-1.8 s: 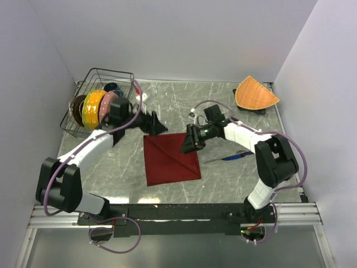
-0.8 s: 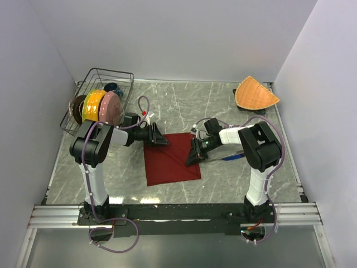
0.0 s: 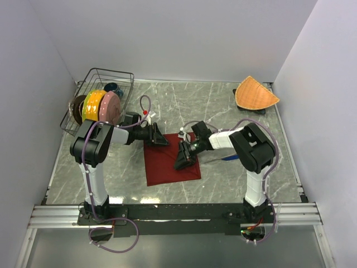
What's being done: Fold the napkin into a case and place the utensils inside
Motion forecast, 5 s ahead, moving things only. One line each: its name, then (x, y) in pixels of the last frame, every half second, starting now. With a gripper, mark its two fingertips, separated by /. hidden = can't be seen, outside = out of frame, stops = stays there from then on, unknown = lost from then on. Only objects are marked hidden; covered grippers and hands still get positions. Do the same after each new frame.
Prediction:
robot's left gripper: (166, 145)/(169, 144) (166, 145)/(169, 143) (166, 140)/(169, 139) (155, 129)/(159, 132) (150, 133)/(155, 137) (152, 130)/(157, 135) (154, 134)/(159, 138) (153, 128)/(158, 135) (173, 129)/(175, 135) (180, 137)/(181, 139) (180, 140)/(180, 140)
robot's right gripper: (173, 168)/(175, 168) (184, 173)/(185, 174) (186, 173)/(187, 174) (181, 147)/(183, 147) (190, 156)/(193, 156) (192, 162)/(195, 162) (189, 169)/(193, 170) (189, 132)/(196, 131) (195, 132)/(202, 134) (191, 135)/(198, 138) (187, 135)/(192, 139)

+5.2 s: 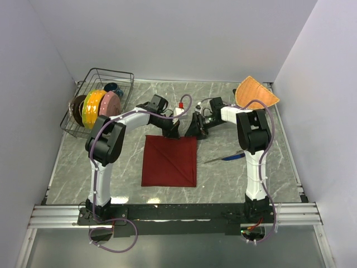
dark red cloth napkin: (170, 161) (170, 161) (168, 163) (168, 162) (169, 162) (169, 161) (172, 156) (176, 129) (176, 96) (175, 124) (173, 141)
robot's left gripper: (180, 138)/(180, 139) (180, 139)/(180, 139) (157, 125)/(159, 133) (153, 132)/(154, 140) (153, 134)/(153, 141) (152, 139)/(151, 142) (151, 141)/(151, 141) (154, 100)/(154, 100) (152, 121)/(152, 121) (151, 139)/(151, 139) (147, 158)/(147, 158)
robot's right gripper: (185, 137)/(189, 140) (184, 142)/(186, 143) (181, 141)/(181, 141) (180, 140)/(180, 140) (179, 140)/(179, 140) (179, 140)/(179, 140) (182, 138)/(182, 138) (192, 99)/(192, 99) (190, 121)/(190, 121) (188, 143)/(188, 143) (185, 162)/(185, 162)

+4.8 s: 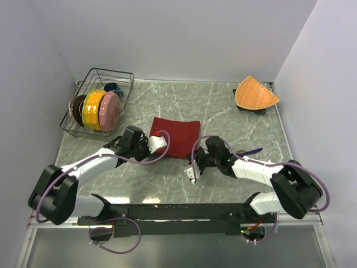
dark red cloth napkin: (174, 138) (171, 147) (167, 156) stops
robot's left gripper: (148, 153)/(148, 153) (145, 167)/(145, 167) (138, 166)/(140, 176) (155, 131)/(163, 144) (159, 130)/(168, 135) (153, 124)/(163, 128) (147, 125)/(157, 128) (149, 126)/(157, 129) (154, 130)/(155, 130) stops
robot's right gripper: (187, 156)/(187, 156) (183, 172)/(183, 172) (190, 178)/(187, 162) (202, 150)/(209, 145) (201, 147)/(203, 148) (195, 147)/(198, 148) (195, 145)/(195, 145) stops

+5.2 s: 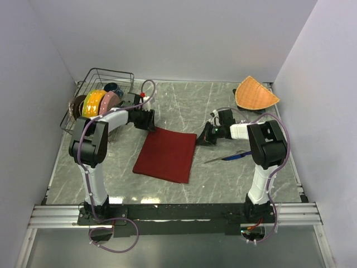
robot's left gripper: (148, 129)/(155, 130) (144, 128)/(149, 132) (144, 162)/(145, 165) (142, 173)/(143, 175) (143, 165)/(144, 174) (148, 167)/(148, 179) (153, 170)/(152, 180) (153, 176)/(153, 176) (154, 174)/(154, 174) (151, 170)/(151, 177) (149, 167)/(150, 174)
robot's right gripper: (195, 143)/(195, 143) (197, 135)/(202, 136) (187, 152)/(191, 152) (190, 169)/(193, 170) (189, 161)/(194, 160) (183, 160)/(187, 159) (179, 163)/(182, 163) (180, 166)/(184, 165) (180, 164)/(184, 164) (180, 160)/(183, 159) (184, 166)/(188, 165)

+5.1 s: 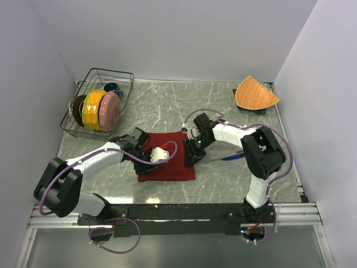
robot's left gripper: (149, 167)/(149, 174) (147, 167)/(148, 174) (146, 150)/(148, 157) (143, 156)/(145, 167) (149, 159)/(149, 171) (153, 166)/(151, 173) (155, 170)/(155, 170) (157, 173)/(157, 173) (159, 166)/(159, 166) (159, 163)/(159, 163) (159, 161)/(158, 165)
robot's right gripper: (185, 166)/(189, 165) (187, 166)/(191, 165) (184, 170)/(188, 170) (182, 164)/(187, 163) (178, 160)/(182, 159) (173, 161)/(176, 160) (173, 165)/(176, 164) (177, 157)/(182, 155) (186, 154)/(193, 149) (191, 155)/(198, 148) (195, 151)/(203, 146)

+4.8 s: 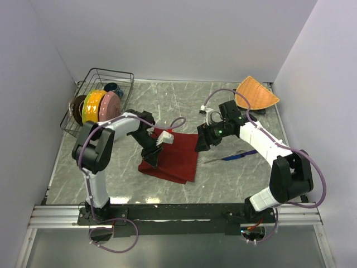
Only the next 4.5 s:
dark red cloth napkin: (172, 156) (172, 156) (171, 156) (171, 156) (170, 155) (169, 156) (168, 159) (169, 163) stops
robot's left gripper: (157, 164)/(157, 167) (157, 158)/(157, 164) (152, 173)/(151, 176) (152, 173)/(151, 176) (153, 170)/(152, 177) (146, 150)/(150, 157) (136, 141)/(142, 145) (137, 137)/(142, 141) (153, 141)/(157, 144) (158, 141)/(161, 143)
robot's right gripper: (195, 150)/(202, 146) (198, 140)/(205, 140) (196, 141)/(204, 144) (196, 139)/(198, 141) (194, 138)/(194, 138) (188, 142)/(188, 142) (184, 155)/(184, 155) (189, 163)/(189, 163) stops

